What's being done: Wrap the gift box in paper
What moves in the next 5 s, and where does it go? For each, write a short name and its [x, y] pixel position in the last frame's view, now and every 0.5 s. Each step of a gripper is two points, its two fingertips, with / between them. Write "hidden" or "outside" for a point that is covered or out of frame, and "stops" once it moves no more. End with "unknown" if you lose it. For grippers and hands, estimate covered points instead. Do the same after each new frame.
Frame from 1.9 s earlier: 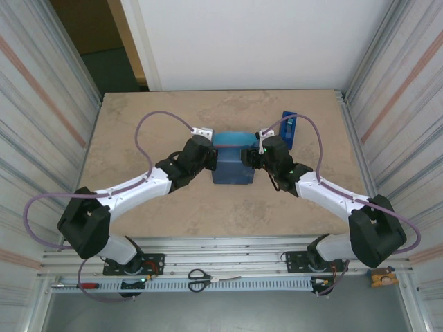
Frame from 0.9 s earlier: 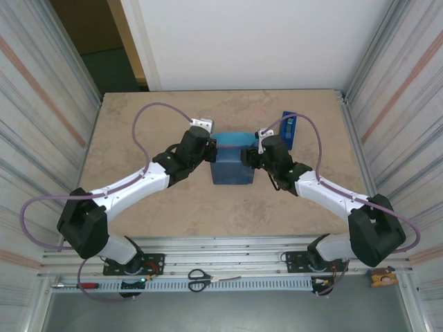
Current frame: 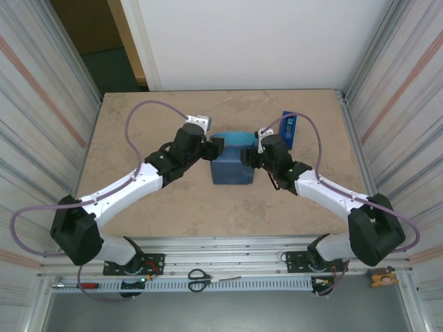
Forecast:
gift box in blue wrapping paper: [233, 159] [233, 159] [233, 159] [233, 159] [233, 159] [232, 159] [229, 161] [224, 164] stops
robot's left gripper: [201, 136]/[219, 140] [201, 146]/[221, 149] [202, 150]/[221, 152] [202, 151]/[221, 152] [202, 151]/[221, 152] [202, 151]/[221, 152] [202, 151]/[221, 152] [198, 149]/[217, 149] [209, 140]/[213, 141] [237, 149]/[239, 149] [232, 155]/[234, 155]
robot's right gripper: [244, 150]/[259, 148] [244, 150]/[259, 148] [242, 146]/[260, 142] [269, 133]/[280, 136] [254, 144]/[263, 148] [249, 149]/[259, 153] [247, 154]/[257, 157] [241, 158]/[250, 160] stops

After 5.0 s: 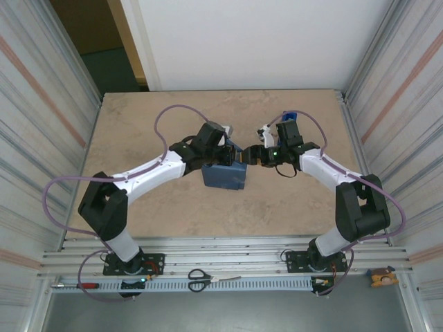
robot's left gripper: [232, 155]/[234, 155] [231, 154]/[234, 155] [231, 154]/[233, 155] [230, 155]/[232, 155] [229, 155]/[232, 155] [229, 155]/[231, 156] [229, 155]/[231, 156] [228, 156]/[230, 156] [227, 155]/[231, 156] [179, 135]/[186, 134] [187, 150]/[194, 147]
robot's right gripper: [240, 159]/[250, 160] [241, 155]/[247, 149] [237, 152]/[239, 147] [237, 151]/[237, 150] [231, 148]/[232, 146] [228, 147]/[230, 143] [226, 143]/[227, 140] [241, 146]/[249, 138] [236, 156]/[243, 149] stops

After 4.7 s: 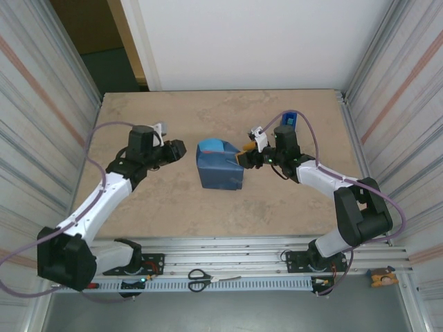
robot's left gripper: [178, 149]/[185, 146] [191, 153]/[198, 150] [194, 156]/[202, 153] [198, 158]/[209, 157] [200, 158]/[209, 157] [201, 157]/[209, 156] [201, 157]/[210, 156] [202, 157]/[210, 156] [201, 158]/[209, 157] [191, 155]/[204, 153] [196, 155]/[207, 152]
robot's right gripper: [236, 156]/[243, 149] [235, 156]/[242, 149] [235, 156]/[243, 149] [235, 156]/[243, 149] [232, 157]/[240, 149] [224, 157]/[235, 146] [218, 156]/[231, 144] [214, 150]/[229, 138] [214, 153]/[229, 141] stops

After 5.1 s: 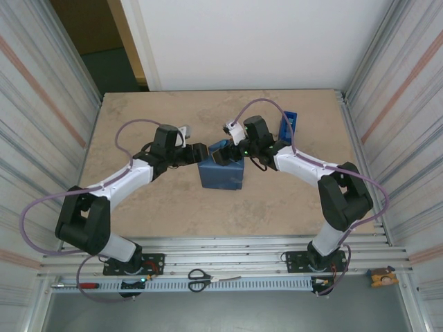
robot's left gripper: [197, 154]/[207, 152] [197, 156]/[207, 154] [197, 156]/[207, 154] [196, 156]/[207, 154] [196, 156]/[207, 154] [196, 158]/[206, 156] [188, 156]/[201, 151] [198, 154]/[209, 150] [202, 157]/[209, 154] [202, 157]/[209, 154] [198, 159]/[208, 155]
robot's right gripper: [214, 154]/[228, 142] [227, 134]/[239, 127] [225, 130]/[230, 130] [221, 144]/[224, 144] [219, 150]/[224, 148] [217, 155]/[224, 151] [219, 159]/[225, 153] [219, 159]/[225, 153] [220, 150]/[229, 144] [218, 155]/[229, 149] [223, 163]/[232, 156]

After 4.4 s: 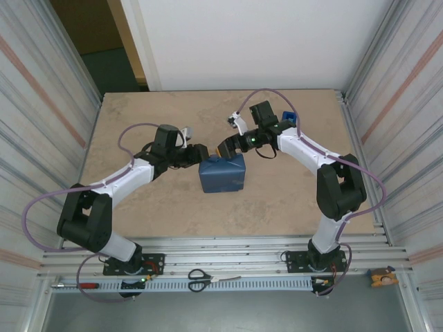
robot's left gripper: [202, 157]/[209, 154] [198, 159]/[209, 155] [200, 161]/[206, 158] [193, 163]/[206, 157] [202, 170]/[216, 167] [203, 170]/[217, 167] [200, 170]/[217, 167] [200, 169]/[215, 164] [203, 168]/[217, 165] stops
robot's right gripper: [217, 152]/[228, 146] [223, 162]/[233, 155] [223, 163]/[233, 155] [224, 162]/[233, 155] [224, 162]/[234, 155] [228, 150]/[240, 145] [226, 162]/[238, 157] [226, 162]/[238, 157] [230, 156]/[244, 151] [260, 139]/[280, 140] [294, 127]/[298, 133]

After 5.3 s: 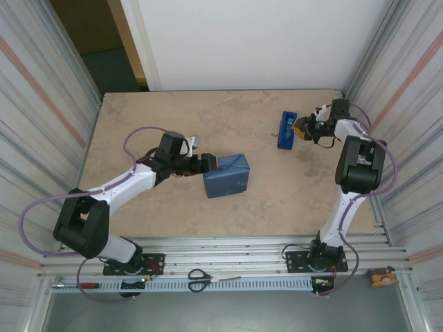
robot's right gripper: [292, 127]/[294, 130] [289, 131]/[291, 134] [288, 132]/[289, 134] [288, 132]/[288, 133] [290, 126]/[290, 127] [286, 141]/[286, 142] [285, 150]/[285, 150] [287, 152]/[287, 152] [289, 152]/[289, 152] [289, 156]/[289, 156] [264, 144]/[264, 144]

